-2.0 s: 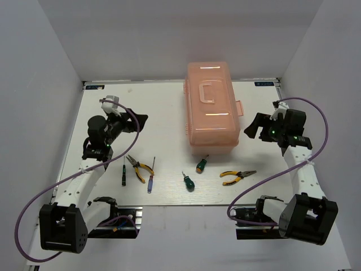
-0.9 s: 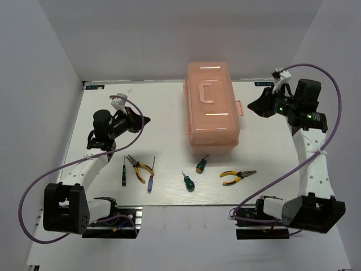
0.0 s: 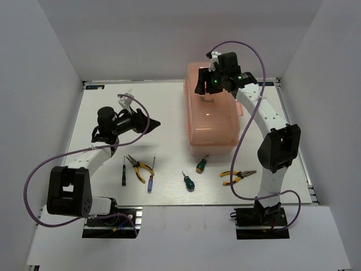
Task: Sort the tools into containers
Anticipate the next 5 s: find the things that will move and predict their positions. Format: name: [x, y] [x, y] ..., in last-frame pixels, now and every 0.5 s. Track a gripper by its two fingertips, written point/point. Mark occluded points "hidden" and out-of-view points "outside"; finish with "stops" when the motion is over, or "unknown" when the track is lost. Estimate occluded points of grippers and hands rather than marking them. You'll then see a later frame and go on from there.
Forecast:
pink plastic toolbox: [212, 108] [212, 108] [211, 108] [211, 109] [211, 109] [210, 109] [208, 107] [207, 106] [207, 106] [204, 99] [200, 99]
robot's left gripper: [151, 119]/[159, 123] [154, 117]/[162, 120] [168, 106]/[174, 109] [189, 95]/[195, 101] [201, 95]/[209, 99] [201, 94]/[209, 95] [204, 90]/[208, 90] [204, 90]/[208, 90] [202, 89]/[205, 88] [179, 78]/[182, 78] [157, 87]/[159, 87]
robot's right gripper: [196, 91]/[206, 90] [196, 89]/[204, 89] [196, 89]/[202, 90] [196, 87]/[201, 89] [196, 87]/[201, 89] [207, 82]/[216, 83] [243, 96]/[253, 99] [235, 111]/[239, 114] [238, 112]/[239, 113] [244, 111]/[245, 112] [248, 111]/[248, 111]

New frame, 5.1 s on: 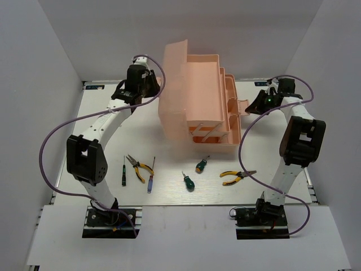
yellow long-nose pliers: [237, 177] [237, 177] [237, 177] [237, 177] [237, 177] [237, 176] [239, 176] [239, 160] [235, 132] [228, 116] [219, 115]
robot's left gripper: [153, 89]/[159, 88] [125, 95]/[140, 92] [121, 104]/[137, 100] [137, 127]/[137, 127] [139, 138]/[150, 140] [133, 149]/[145, 150] [128, 155]/[141, 154] [130, 160]/[137, 159] [129, 168]/[138, 166] [130, 174]/[138, 170] [132, 176]/[138, 173]
robot's right gripper: [248, 111]/[249, 111] [252, 111]/[253, 111] [251, 105]/[258, 108] [254, 139]/[254, 139] [230, 179]/[232, 170] [228, 172]/[231, 163] [228, 170]/[228, 170] [225, 152]/[225, 151] [236, 121]/[237, 121] [229, 105]/[236, 104] [234, 109]/[244, 110]

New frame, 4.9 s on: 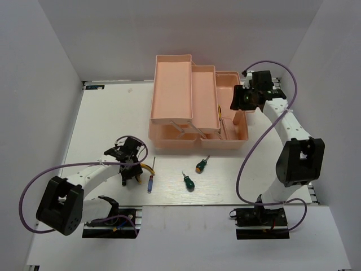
yellow and black pliers: [140, 168] [141, 168] [171, 155] [220, 127] [234, 113] [240, 115] [234, 121] stops
robot's left gripper: [131, 177]/[138, 174] [138, 174]/[138, 174] [167, 157]/[167, 157] [217, 132]/[217, 132] [230, 116]/[231, 117] [235, 110]/[237, 111] [234, 104]/[241, 107] [176, 124]/[189, 131] [149, 167]/[163, 168] [151, 171]/[165, 171] [155, 173]/[169, 174]
robot's right gripper: [232, 107]/[241, 107] [235, 112]/[250, 114] [247, 114]/[247, 114] [240, 124]/[240, 124] [255, 126]/[256, 126] [252, 127]/[255, 126] [242, 130]/[249, 128] [210, 170]/[212, 161] [210, 180]/[208, 162] [208, 176]/[202, 160] [202, 172]/[197, 157]

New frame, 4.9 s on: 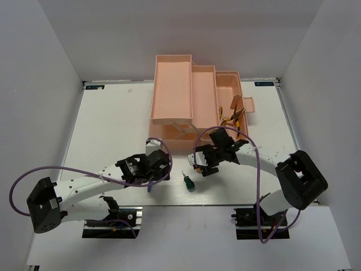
stubby green screwdriver with orange cap: [202, 164] hidden hidden hidden [218, 150] hidden [209, 119] [209, 120] [209, 120] hidden [209, 120]
robot's left gripper: [154, 172]/[168, 173] [161, 175]/[175, 177] [175, 179]/[189, 181] [182, 180]/[196, 179] [183, 179]/[197, 177] [183, 180]/[196, 178] [189, 180]/[194, 179] [196, 180]/[202, 181] [216, 140]/[222, 141] [207, 101]/[213, 101] [205, 99]/[219, 101]
robot's right gripper: [203, 170]/[198, 156] [202, 171]/[198, 163] [210, 179]/[207, 172] [217, 168]/[218, 160] [212, 131]/[215, 123] [203, 114]/[210, 108] [216, 108]/[233, 101] [232, 117]/[250, 114] [249, 127]/[249, 127] [240, 139]/[240, 139] [223, 152]/[232, 144]

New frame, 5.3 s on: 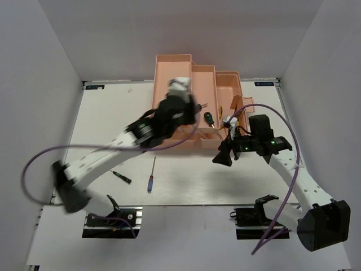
thin black and green screwdriver: [120, 176] [120, 176] hidden hidden hidden hidden [145, 96] [169, 97] [164, 97] [158, 98] [156, 98]
robot's left gripper: [183, 106]/[194, 108] [127, 170]/[141, 163] [118, 189]/[130, 179] [122, 184]/[132, 175] [123, 179]/[128, 175] [126, 168]/[128, 167] [142, 104]/[145, 103] [158, 91]/[168, 88] [135, 96]/[151, 92] [102, 136]/[118, 128] [100, 142]/[116, 134]
robot's right gripper: [212, 160]/[217, 149] [188, 174]/[188, 172] [174, 172]/[177, 168] [175, 173]/[178, 170] [177, 173]/[181, 169] [178, 178]/[179, 175] [184, 190]/[184, 190] [183, 193]/[185, 179] [161, 180]/[165, 174] [145, 177]/[153, 172] [150, 175]/[155, 172]

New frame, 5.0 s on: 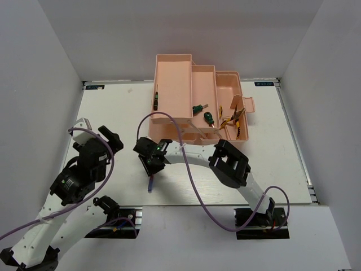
blue-handled screwdriver: [151, 176] [156, 177] [159, 176] [155, 163] [156, 129] [167, 100] [173, 100] [172, 100] [171, 100] [172, 102] [175, 102]
robot's left gripper: [100, 143]/[116, 134] [100, 146]/[115, 137] [102, 147]/[117, 138] [102, 147]/[117, 139] [104, 147]/[119, 139] [112, 147]/[127, 140] [113, 148]/[128, 141] [115, 150]/[129, 143] [117, 150]/[131, 143] [133, 159]/[137, 157] [145, 165]/[149, 163]
robot's right gripper: [150, 174]/[155, 172] [153, 173]/[155, 173] [157, 174]/[157, 174] [155, 167]/[155, 167] [150, 136]/[150, 136] [172, 85]/[172, 85] [171, 93]/[173, 91] [172, 144]/[170, 132] [164, 145]/[165, 133] [169, 142]/[169, 142] [171, 144]/[171, 144]

